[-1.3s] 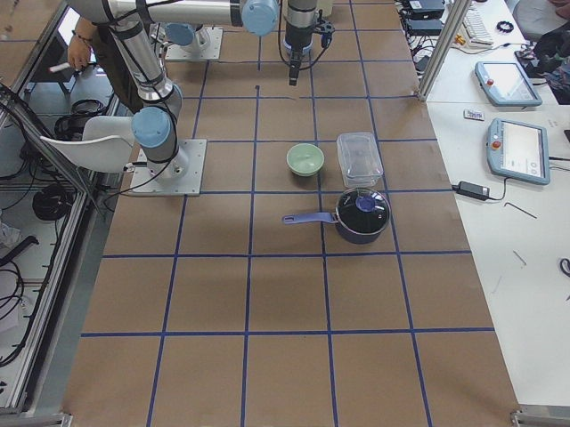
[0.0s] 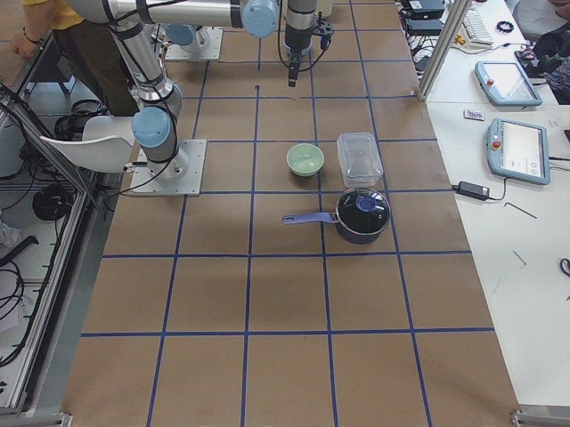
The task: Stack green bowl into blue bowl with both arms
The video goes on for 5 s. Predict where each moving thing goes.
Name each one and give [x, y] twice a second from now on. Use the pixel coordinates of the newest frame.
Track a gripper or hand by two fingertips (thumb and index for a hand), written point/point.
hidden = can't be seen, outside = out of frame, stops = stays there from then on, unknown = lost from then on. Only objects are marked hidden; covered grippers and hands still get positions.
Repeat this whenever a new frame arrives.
blue bowl: hidden hidden hidden hidden hidden hidden hidden hidden [304, 77] [300, 82] [297, 86]
right gripper: [292, 86]/[292, 82] [292, 87]/[292, 82] [291, 87]/[292, 82] [293, 90]/[294, 86] [301, 105]/[302, 101] [310, 121]/[310, 116] [311, 133]/[311, 128] [310, 143]/[310, 137] [308, 153]/[308, 146] [308, 155]/[308, 150] [310, 150]/[310, 147]
left gripper: outside outside outside outside outside outside outside outside [305, 72]/[305, 68] [301, 75]/[301, 71] [296, 79]/[296, 76]
human hand: [26, 56]/[15, 52] [36, 60]/[26, 58] [47, 64]/[37, 63] [56, 66]/[47, 67] [59, 59]/[52, 61] [63, 52]/[57, 55] outside outside outside outside outside

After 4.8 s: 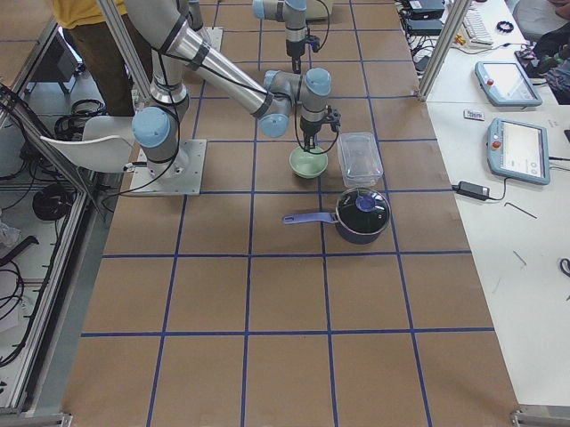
green bowl: [308, 162] [312, 157] [309, 134] [305, 107] [302, 92] [299, 83] [298, 84] stops
right gripper: [309, 152]/[309, 149] [312, 146]/[312, 143] [311, 122]/[311, 120] [308, 96]/[308, 94] [306, 82]/[306, 79] [304, 74]/[304, 72] [302, 75]/[302, 73] [308, 76]/[308, 72] [317, 76]/[317, 71] [312, 75]/[312, 71] [303, 76]/[303, 71]

